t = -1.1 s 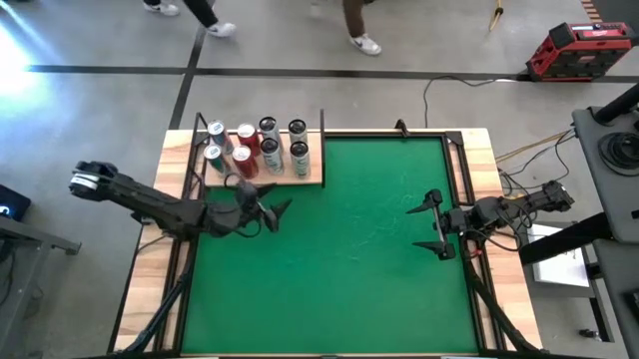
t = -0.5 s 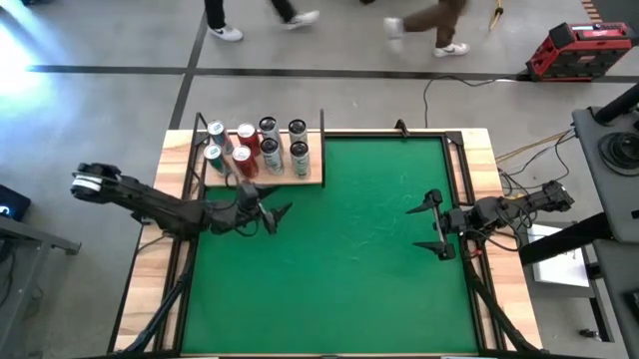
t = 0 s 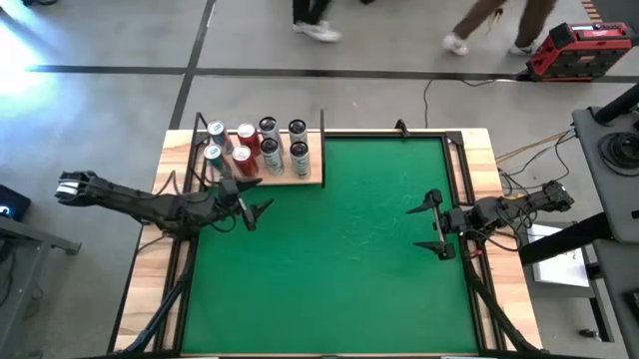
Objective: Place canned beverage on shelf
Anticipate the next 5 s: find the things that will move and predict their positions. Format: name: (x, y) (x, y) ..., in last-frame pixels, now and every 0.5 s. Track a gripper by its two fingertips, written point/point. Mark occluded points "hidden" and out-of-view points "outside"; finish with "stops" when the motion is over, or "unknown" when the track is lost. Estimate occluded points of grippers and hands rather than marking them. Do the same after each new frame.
robot's left gripper: (264, 181)/(275, 199) (248, 179)/(256, 196) (243, 179)/(251, 196) stops

